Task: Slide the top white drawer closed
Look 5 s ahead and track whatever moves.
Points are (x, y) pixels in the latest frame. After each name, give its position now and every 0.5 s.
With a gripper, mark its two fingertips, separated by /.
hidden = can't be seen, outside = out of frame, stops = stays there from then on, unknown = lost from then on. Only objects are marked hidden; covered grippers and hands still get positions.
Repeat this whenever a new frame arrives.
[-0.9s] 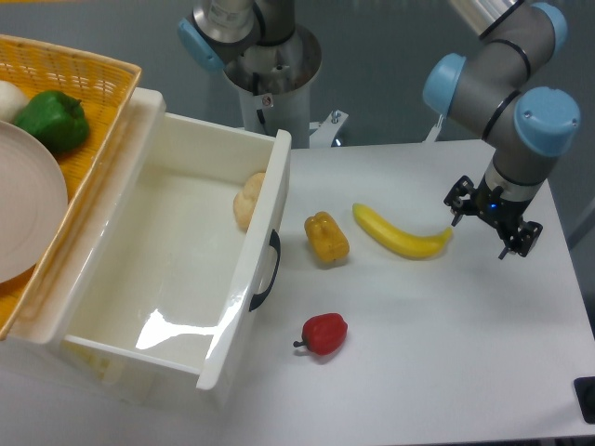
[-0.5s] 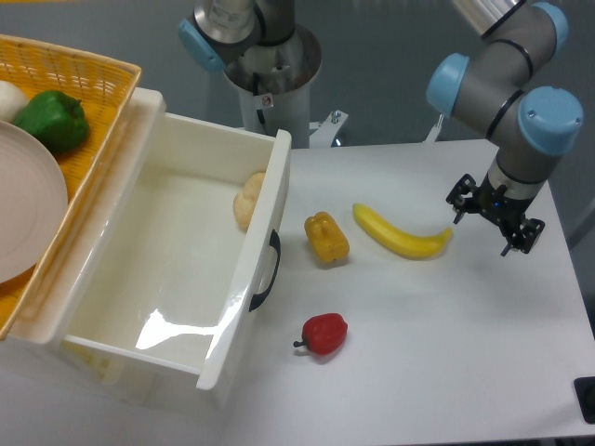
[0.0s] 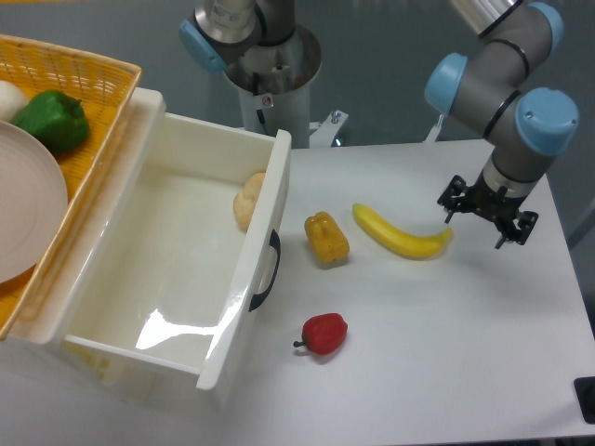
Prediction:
top white drawer: (179, 257) (179, 257) (179, 257) (179, 257) (179, 257) (179, 257) (176, 257) (167, 255) (154, 252) (140, 249) (126, 244)
gripper: (496, 241)/(451, 218) (457, 260)/(409, 249) (396, 285)/(377, 284) (342, 296)/(342, 296) (304, 294)/(304, 294) (293, 283)/(293, 283) (277, 276)/(277, 276) (268, 269)/(268, 269) (253, 264)/(253, 264) (240, 261)/(240, 261) (226, 255)/(226, 255)

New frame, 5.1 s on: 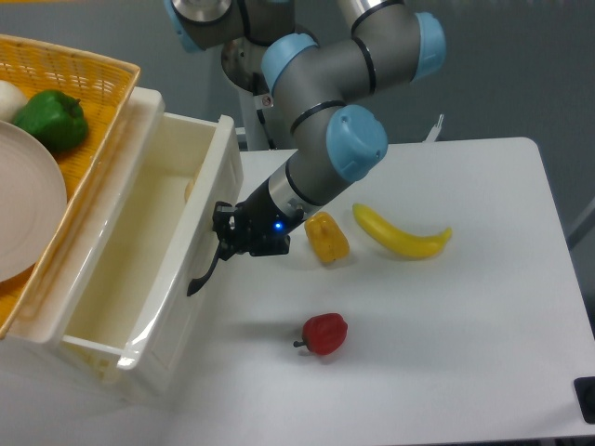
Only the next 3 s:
top white drawer: (123, 243) (106, 240) (89, 237) (78, 235) stops
gripper: (225, 254)/(225, 254) (206, 250)/(206, 250) (184, 247)/(184, 247) (177, 245)/(177, 245) (174, 244)/(174, 244) (186, 247)/(181, 244) (323, 252)/(281, 241)

